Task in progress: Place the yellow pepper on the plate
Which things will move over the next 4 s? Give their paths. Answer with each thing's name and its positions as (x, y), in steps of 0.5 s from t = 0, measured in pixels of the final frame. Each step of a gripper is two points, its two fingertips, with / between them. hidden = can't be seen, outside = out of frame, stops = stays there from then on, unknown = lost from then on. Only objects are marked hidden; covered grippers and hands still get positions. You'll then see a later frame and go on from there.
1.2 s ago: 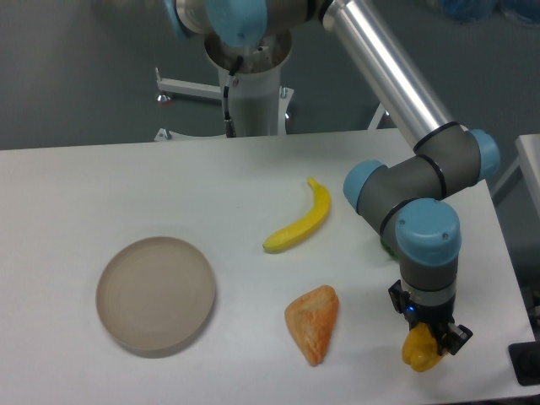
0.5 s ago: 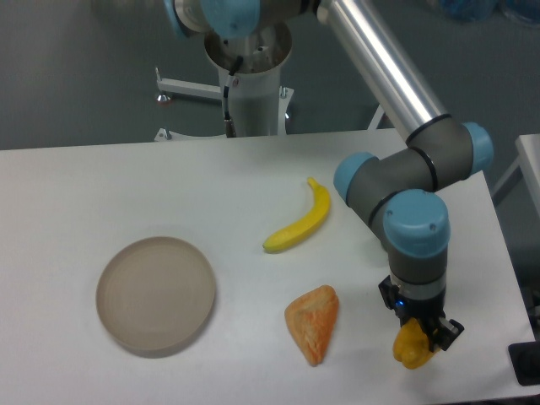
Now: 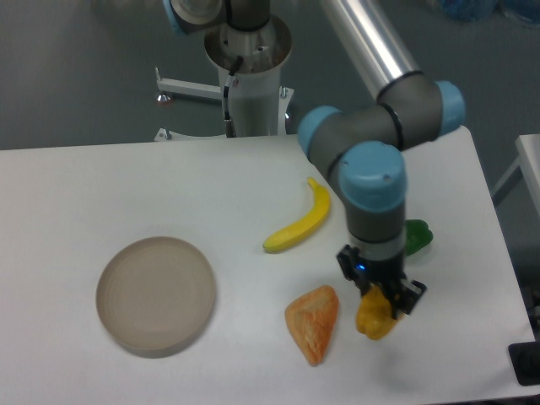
yellow pepper: (377, 314) (264, 290) (192, 274) (168, 273) (156, 274) (156, 278) stops
gripper: (402, 316)/(374, 300) (275, 286)/(248, 276) (204, 272)/(181, 262) (168, 272)/(148, 258) (166, 275)/(147, 261) (166, 278)/(147, 264) (171, 283)/(140, 260) (199, 285)/(161, 264) (302, 283)/(256, 268)

